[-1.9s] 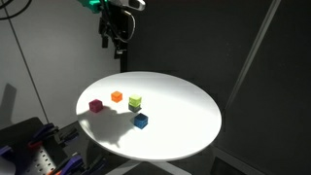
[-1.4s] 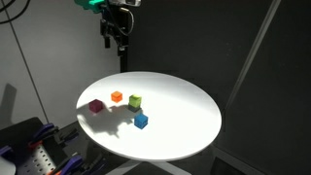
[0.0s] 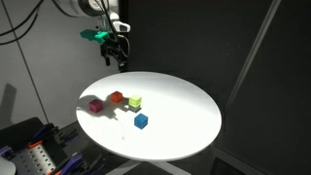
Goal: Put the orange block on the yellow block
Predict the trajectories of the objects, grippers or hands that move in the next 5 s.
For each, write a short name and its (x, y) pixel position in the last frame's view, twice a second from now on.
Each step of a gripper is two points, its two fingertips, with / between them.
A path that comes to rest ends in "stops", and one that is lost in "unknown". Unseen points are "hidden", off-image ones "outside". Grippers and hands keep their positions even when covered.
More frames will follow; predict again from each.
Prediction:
gripper: (120, 71)/(109, 66) (117, 77)/(106, 73) (115, 79)/(104, 75) (115, 79)/(104, 75) (115, 80)/(103, 76) (116, 82)/(105, 78) (118, 85)/(108, 81) (119, 88)/(109, 84) (120, 91)/(110, 88) (121, 94)/(111, 90) (122, 95)/(112, 91)

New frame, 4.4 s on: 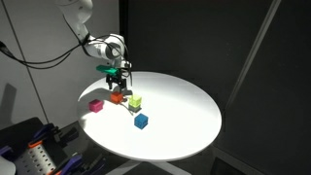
orange block: (117, 97) (117, 97) (117, 97) (117, 97) (117, 97) (118, 90) (120, 83) (125, 79) (129, 78) (132, 82) (133, 86)
gripper: (121, 93)/(111, 90) (122, 95)/(112, 91) (122, 96)/(113, 93) (122, 99)/(113, 95) (120, 98)/(115, 96) (120, 91)/(115, 90) (122, 84)/(117, 82) (127, 80)/(122, 78) (132, 80)/(127, 78) (134, 84)/(129, 81) (135, 88)/(130, 86)

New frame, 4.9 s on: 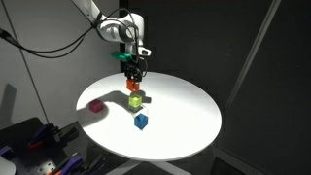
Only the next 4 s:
orange block: (133, 85) (134, 89) stops
gripper: (135, 87)/(130, 85) (135, 91)/(131, 89) (136, 93)/(131, 90) (138, 92)/(130, 87) (136, 85)/(127, 80) (126, 78)/(116, 75) (118, 76)/(107, 72) (113, 70)/(102, 67) (109, 66)/(99, 62)

